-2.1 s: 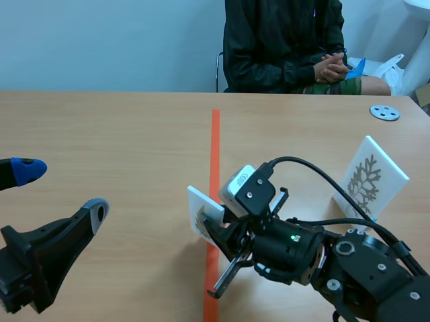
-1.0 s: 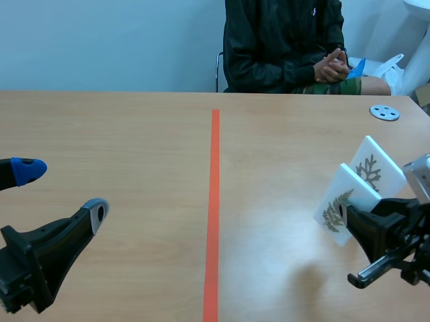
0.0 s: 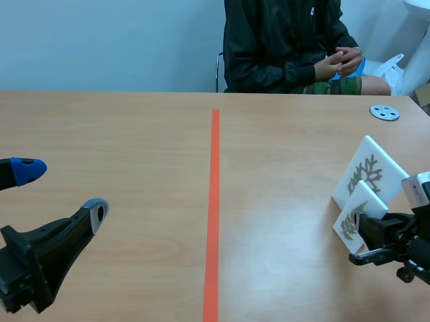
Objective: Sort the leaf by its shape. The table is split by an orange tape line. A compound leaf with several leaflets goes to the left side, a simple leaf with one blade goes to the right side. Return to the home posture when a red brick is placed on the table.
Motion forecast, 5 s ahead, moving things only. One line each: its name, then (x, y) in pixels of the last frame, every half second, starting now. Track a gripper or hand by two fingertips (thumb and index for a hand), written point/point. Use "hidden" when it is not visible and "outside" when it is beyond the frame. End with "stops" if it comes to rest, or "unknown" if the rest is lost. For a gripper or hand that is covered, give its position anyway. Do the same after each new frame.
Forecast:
ginkgo leaf card with yellow base: hidden hidden hidden hidden hidden (335, 26) (327, 41) (322, 53) (323, 52) (288, 76) (232, 152)
hand on the left: (343, 52)/(343, 64) (343, 57)/(343, 65) (347, 58)/(345, 65) (347, 57)/(345, 65) (341, 52)/(343, 60) (326, 38)/(337, 42) (315, 49)/(329, 53) (308, 58)/(324, 62) (308, 56)/(324, 61) (269, 81)/(286, 97) (227, 156)/(222, 173)
hand on the right: (337, 49)/(338, 60) (355, 56)/(364, 56) outside outside (330, 48)/(334, 47) (350, 20)/(341, 32) (355, 50)/(356, 59) (359, 74)/(368, 80) (355, 75)/(364, 80) (349, 77)/(361, 80) (349, 78)/(363, 80)
robot's right gripper: (363, 214)/(366, 214) (367, 213)/(371, 212) (364, 213)/(375, 211) (363, 210)/(376, 208) (360, 180)/(375, 176) (353, 133)/(398, 117) (326, 156)/(379, 136) (268, 208)/(308, 171) (265, 204)/(304, 167) (259, 182)/(314, 146) (262, 190)/(316, 154)

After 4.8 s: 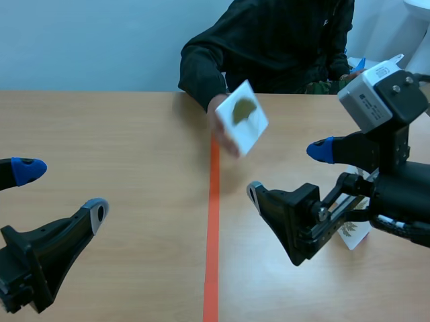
ginkgo leaf card with yellow base: (241, 118) (217, 202) (208, 235) (208, 235) (208, 235) (208, 235) (208, 235) (208, 235) (207, 234) (206, 232) (138, 154)
hand on the left: (219, 127)/(237, 155) (239, 198)/(199, 200) (281, 153)/(248, 151) (327, 56)/(334, 63) (335, 60)/(341, 66) (344, 64)/(347, 70) stops
hand on the right: (349, 78)/(363, 80) (349, 79)/(363, 80) (351, 73)/(361, 77) (353, 64)/(359, 72) outside outside outside (364, 44)/(369, 43) outside outside outside
robot's left gripper: (40, 170)/(95, 199) (40, 170)/(95, 199) (41, 174)/(96, 203) (79, 195)/(122, 231) (119, 211)/(153, 248) (138, 211)/(172, 248) (169, 213)/(201, 257) (185, 209)/(216, 251) (196, 224)/(203, 234) (199, 229)/(199, 229) (132, 152)/(133, 152)

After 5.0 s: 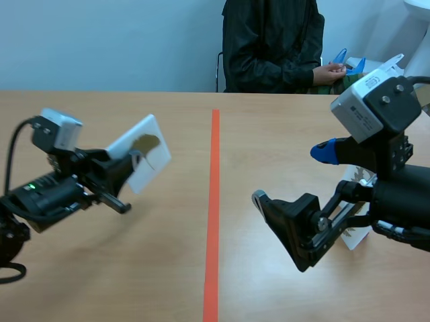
ginkgo leaf card with yellow base: (138, 154) (62, 155) (34, 154) (31, 170) (33, 173) stops
narrow leaf card with blue base: hidden hidden (341, 64) (350, 43) (344, 44) (346, 43) (348, 43) (349, 44) (349, 45) (326, 41) (238, 112)
hand on the left: (342, 65)/(346, 69) (342, 65)/(346, 69) (341, 65)/(345, 68) (336, 51)/(345, 60) (331, 49)/(341, 56) (331, 52)/(341, 56) (331, 53)/(341, 55) (331, 54)/(342, 56) (330, 53)/(343, 55) (314, 53)/(327, 55) (245, 107)/(236, 140)
hand on the right: outside outside (352, 66)/(359, 60) (359, 30)/(361, 32) (362, 40)/(357, 50) (373, 58)/(378, 61) (368, 70)/(380, 73) (365, 72)/(377, 75) (365, 72)/(377, 75) (364, 71)/(374, 75) (360, 74)/(370, 76)
robot's left gripper: (132, 152)/(133, 152) (58, 152)/(58, 152) (29, 151)/(30, 151) (27, 166)/(27, 166) (26, 166)/(29, 166) (5, 163)/(42, 160) (16, 137)/(66, 148) (68, 159)/(118, 185) (80, 173)/(130, 200) (87, 176)/(135, 205) (87, 173)/(136, 200)

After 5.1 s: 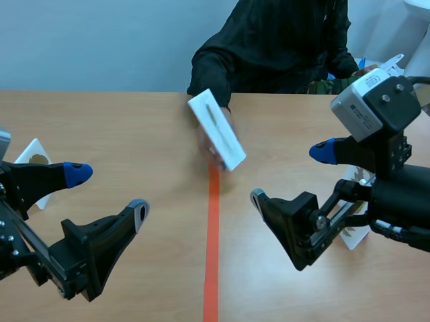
narrow leaf card with blue base: (217, 130) (214, 207) (214, 207) (214, 207) (214, 207) (214, 207) (214, 207) (216, 202) (219, 194) (149, 172) (49, 161)
hand on the left: (228, 121)/(214, 161) (225, 191)/(196, 213) (262, 144)/(248, 161) (299, 97)/(300, 108) (329, 60)/(342, 66) stops
hand on the right: (359, 74)/(370, 76) (359, 75)/(370, 77) (349, 69)/(354, 74) (338, 62)/(338, 70) (330, 57)/(325, 68) stops
robot's left gripper: (87, 173)/(137, 199) (94, 184)/(141, 213) (97, 187)/(144, 222) (112, 188)/(156, 226) (153, 201)/(191, 236) (180, 193)/(215, 230) (201, 184)/(237, 218) (214, 196)/(220, 202) (220, 195)/(221, 196) (148, 162)/(148, 163) (37, 150)/(38, 150)

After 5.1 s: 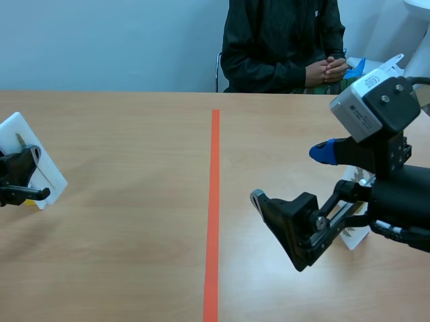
narrow leaf card with blue base: (29, 159) (14, 194) (7, 201) (7, 200) (7, 200) (7, 200) (7, 200) (7, 200) hidden hidden hidden
red and green brick stack: hidden hidden hidden hidden hidden (348, 57) (322, 70) (274, 76) (244, 117) (226, 182) (215, 221)
hand on the left: (329, 61)/(343, 66) (334, 63)/(338, 69) (338, 64)/(341, 70) (338, 63)/(341, 69) (336, 61)/(340, 67) (333, 62)/(335, 69) (318, 67)/(317, 80) (258, 65)/(267, 91) (237, 108)/(228, 127) (242, 180)/(196, 180) (258, 172)/(213, 173)
hand on the right: (330, 58)/(327, 68) (386, 64)/(391, 71) outside outside outside (346, 50)/(355, 62) (328, 62)/(345, 71) (339, 64)/(353, 65) (344, 67)/(358, 63) (345, 70)/(361, 63) (345, 72)/(361, 64)
robot's left gripper: (29, 149)/(30, 149) (2, 186)/(3, 186) outside/(0, 185) outside/(12, 181) outside/(14, 129) (17, 145)/(67, 170) (82, 180)/(131, 209) (89, 185)/(141, 212) (92, 175)/(143, 199) stops

